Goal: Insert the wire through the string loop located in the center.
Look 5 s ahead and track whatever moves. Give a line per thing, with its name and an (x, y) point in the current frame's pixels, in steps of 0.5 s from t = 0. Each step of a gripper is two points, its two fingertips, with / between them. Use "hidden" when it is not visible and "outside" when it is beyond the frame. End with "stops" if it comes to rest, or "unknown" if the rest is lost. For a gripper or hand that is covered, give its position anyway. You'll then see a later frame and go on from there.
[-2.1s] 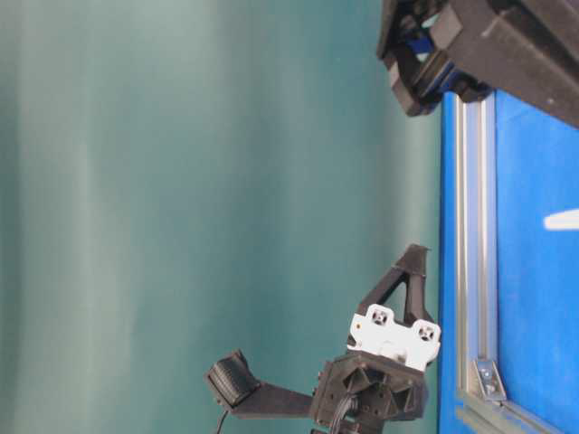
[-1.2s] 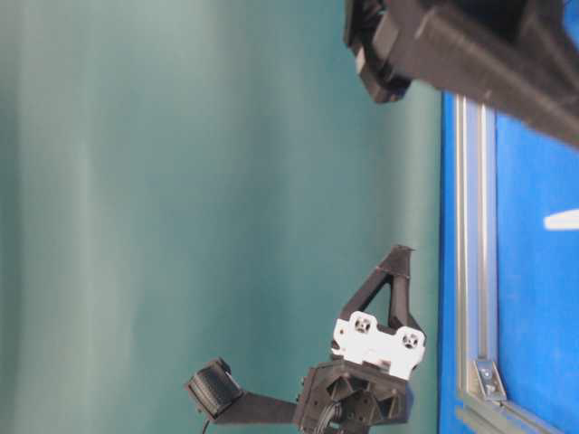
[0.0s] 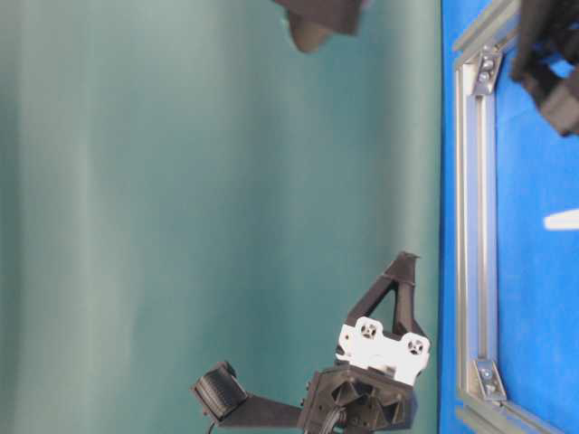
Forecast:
left gripper: (411, 255)/(407, 253) (416, 261)/(413, 259) (417, 262)/(413, 260) (417, 263)/(414, 261) (419, 264)/(415, 262) (421, 267)/(418, 265) stops

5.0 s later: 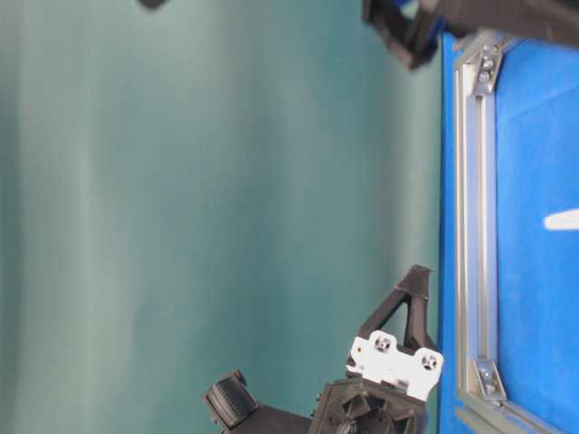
black USB cable: hidden hidden hidden (569, 137) (567, 137) (567, 137) (567, 137) (570, 152) (575, 244) (577, 278) (576, 280)
left gripper: (423, 269)/(420, 267) (423, 269)/(420, 267) (423, 269)/(420, 267) (423, 269)/(420, 267) (423, 269)/(420, 267) (423, 269)/(420, 267) (423, 269)/(420, 267) (423, 269)/(420, 267) (425, 269)/(421, 267) (440, 269)/(436, 267) (497, 280)/(491, 277)
right gripper: outside outside outside (566, 61)/(557, 70) (565, 61)/(556, 70) (565, 61)/(555, 70) (565, 61)/(555, 70) (569, 75)/(560, 83) (577, 164)/(573, 172) (577, 199)/(577, 206) (577, 200)/(577, 207)

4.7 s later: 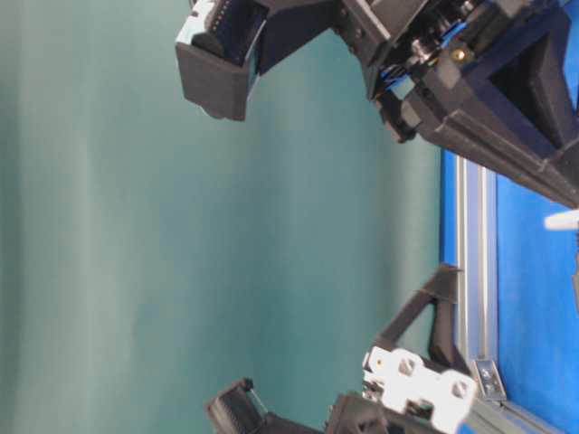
black USB cable: (576, 280) (576, 280) (577, 279) (577, 278) (577, 273) (577, 273) (577, 272) (576, 266) (576, 265) (576, 264) (570, 277)
left gripper: (451, 268)/(448, 266) (534, 289)/(526, 287) (541, 292)/(532, 288) (552, 289)/(522, 279) (574, 292)/(561, 282) (577, 292)/(577, 280) (577, 291)/(577, 280) (577, 291)/(577, 289) (577, 292)/(577, 290) (577, 294)/(577, 292) (577, 352)/(575, 349)
right gripper: (577, 200)/(577, 207) (577, 200)/(577, 207) (577, 198)/(577, 205) (577, 197)/(577, 204) (577, 199)/(577, 206) (577, 198)/(577, 205) (577, 198)/(577, 205) (577, 197)/(576, 206) (577, 184)/(567, 204) (577, 170)/(558, 203) (577, 166)/(557, 203)

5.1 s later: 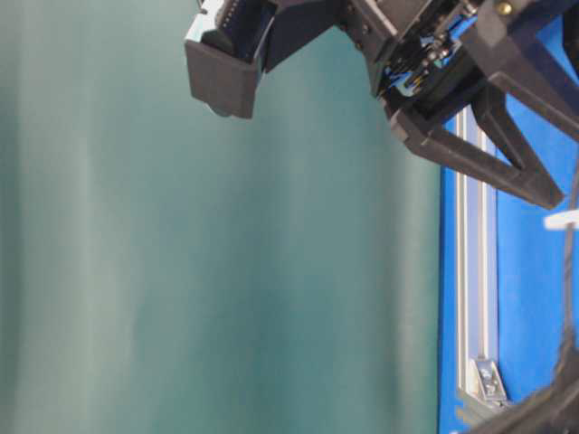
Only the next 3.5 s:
black USB cable: (569, 280) (568, 379) (577, 420) hidden hidden hidden hidden hidden
left gripper: (577, 366)/(574, 363) outside outside outside outside outside (505, 431)/(497, 425) (508, 430)/(499, 423)
right gripper: (577, 166)/(557, 203) (577, 166)/(557, 203) (577, 166)/(557, 203) (577, 166)/(557, 203) (575, 166)/(552, 202) (512, 155)/(472, 191) (470, 147)/(420, 183) (462, 143)/(414, 179)

